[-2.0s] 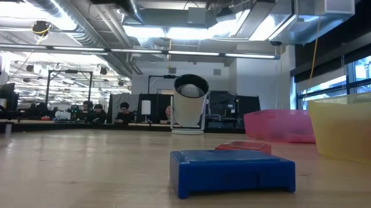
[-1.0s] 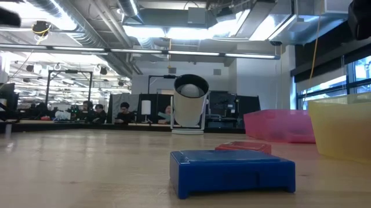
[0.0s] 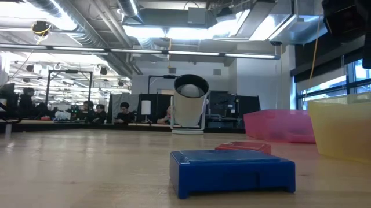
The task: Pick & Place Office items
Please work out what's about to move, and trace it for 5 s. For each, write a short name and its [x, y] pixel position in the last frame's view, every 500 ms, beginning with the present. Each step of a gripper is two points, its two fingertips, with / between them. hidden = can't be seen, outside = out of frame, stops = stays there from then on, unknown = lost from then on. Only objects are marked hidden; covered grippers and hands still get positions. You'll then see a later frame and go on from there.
pale pink USB charger: hidden hidden hidden hidden hidden [34, 135] [34, 135] [33, 135] [31, 136] [83, 86] [144, 37]
robot's left gripper: outside outside outside outside outside outside [37, 116]/[6, 114] [48, 121]/outside [44, 147]/outside [70, 115]/[46, 116] [162, 33]/[166, 27]
robot's right gripper: [370, 70]/outside [350, 74]/[361, 99] [330, 79]/[340, 100] [320, 77]/[329, 99] [322, 75]/[331, 98] [304, 76]/[317, 98] [295, 72]/[308, 96] [294, 71]/[308, 95] [293, 70]/[307, 95] [283, 58]/[298, 87] [204, 8]/[216, 43]

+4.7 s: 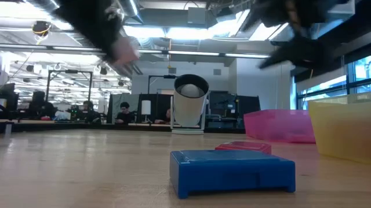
pale pink USB charger: [123, 51] [158, 28] [189, 12] [199, 12] [206, 12] [231, 20] [270, 29] [293, 35] hidden hidden hidden
robot's left gripper: [122, 69]/[113, 66] [173, 32]/[180, 25] [191, 23]/[195, 17] [202, 22]/[203, 18] [204, 19]/[204, 18] [202, 21]/[204, 18] [199, 25]/[207, 13] [190, 28]/[205, 17] [183, 31]/[202, 17] [187, 32]/[205, 15] [197, 39]/[217, 12]
robot's right gripper: [244, 35]/[261, 69] outside/[202, 24] outside/[198, 26] outside/[198, 33] [193, 9]/[197, 26] [193, 12]/[196, 25] [210, 29]/[214, 41] [365, 37]/[361, 55] outside outside outside

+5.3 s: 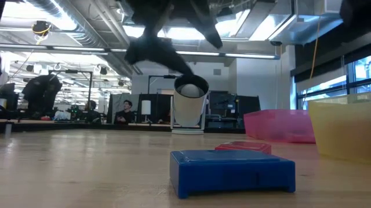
red plastic case: [243, 150] [243, 150] [243, 150] [243, 150] [243, 150] [243, 150] [243, 150] [243, 135] [246, 98] [268, 80] hidden
robot's left gripper: [193, 74]/[219, 48] [194, 128]/[233, 98] [231, 86]/[267, 52] [102, 108]/[131, 102] [86, 77]/[114, 72] [85, 74]/[112, 69] [78, 72]/[103, 67] [77, 71]/[102, 67] [82, 72]/[107, 68] [81, 71]/[110, 68] [89, 71]/[117, 67]
robot's right gripper: outside outside [317, 37]/[297, 49] [294, 28]/[260, 41] [352, 68]/[285, 81] [323, 71]/[251, 86] [259, 145]/[211, 139] [268, 165]/[229, 159] [238, 116]/[227, 115] [277, 86]/[273, 86] [291, 114]/[295, 112]

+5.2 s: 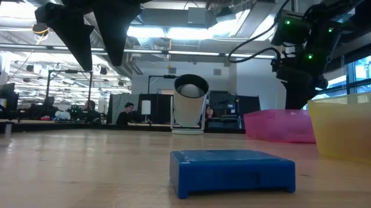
blue plastic case: [232, 172] [232, 172] [232, 172] [232, 172] [232, 172] [230, 171] [227, 167] [233, 109] [239, 1] hidden [301, 36]
robot's left gripper: [90, 71]/[117, 67] [97, 69]/[121, 61] [135, 30]/outside outside outside outside outside outside [132, 4]/outside [180, 44]/[206, 21] [189, 60]/[213, 46]
robot's right gripper: [286, 113]/[293, 112] [265, 80]/[272, 87] [246, 33]/[248, 49] outside/[221, 29] outside/[273, 41] [250, 94]/[211, 110] [250, 191]/[221, 168] [290, 150]/[268, 148] [250, 0]/[245, 10] [269, 1]/[269, 4] [289, 41]/[295, 43]

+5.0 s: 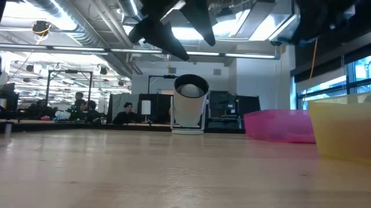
blue plastic case: [301, 36] [301, 90] [291, 110] [287, 123] [285, 128] stops
robot's left gripper: [189, 60]/[213, 46] [192, 67]/[216, 55] [193, 67]/[217, 54] [193, 67]/[217, 54] [195, 69]/[219, 54] [202, 62]/[226, 46] [165, 26]/[182, 14] [115, 1]/outside outside outside [98, 6]/outside
robot's right gripper: [289, 41]/[295, 43] [294, 105]/[303, 107] [286, 109]/[293, 111] [281, 107]/[291, 110] [261, 52]/[266, 64] outside/[265, 23] [277, 15]/[269, 33] [286, 28]/[282, 46] [291, 35]/[286, 55] [283, 47]/[278, 68] [280, 55]/[277, 74]

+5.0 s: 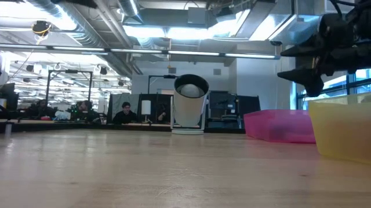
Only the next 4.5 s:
robot's left gripper: [98, 6]/outside [121, 14]/outside [106, 21]/outside [103, 39]/[98, 16] [94, 67]/[102, 55] [84, 70]/[96, 61] stops
robot's right gripper: [280, 55]/[277, 74] [279, 63]/[278, 82] [279, 64]/[278, 82] [279, 64]/[278, 82] [279, 72]/[279, 87] stops

